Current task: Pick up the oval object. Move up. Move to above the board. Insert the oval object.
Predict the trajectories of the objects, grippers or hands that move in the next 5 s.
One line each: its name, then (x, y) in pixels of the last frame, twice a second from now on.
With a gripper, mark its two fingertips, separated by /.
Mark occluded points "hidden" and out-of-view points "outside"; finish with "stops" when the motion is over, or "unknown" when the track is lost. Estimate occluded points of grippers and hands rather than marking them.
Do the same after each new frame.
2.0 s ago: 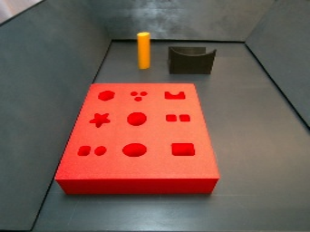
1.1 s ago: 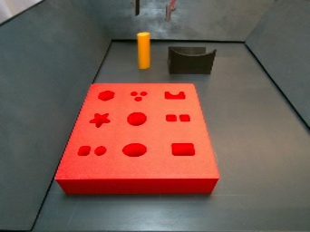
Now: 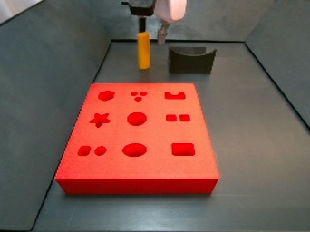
yellow oval peg: (143, 50) (143, 50) (144, 50) (144, 50) (143, 44) (144, 27) (145, 10) (145, 3) stops
gripper: (162, 44)/(144, 34) (158, 47)/(140, 37) (151, 44)/(143, 39) (149, 44)/(141, 39) (151, 42)/(144, 38) (150, 24)/(142, 20) outside outside outside outside outside

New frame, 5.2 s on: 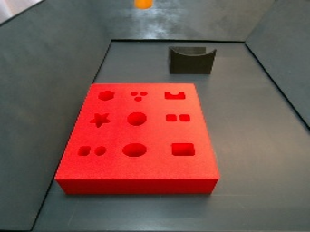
yellow oval peg: (143, 1) (146, 9) (153, 37) (151, 70) (142, 86) (139, 90) (140, 90) (141, 90) (139, 94) (137, 100) (138, 113)
gripper: outside outside (169, 20)/(143, 19) (165, 54)/(142, 55) (154, 66)/(131, 67) (153, 74)/(130, 75) (155, 74)/(131, 75) (154, 76)/(131, 76) (152, 78)/(129, 79) (151, 86)/(128, 86) (150, 103)/(129, 104)

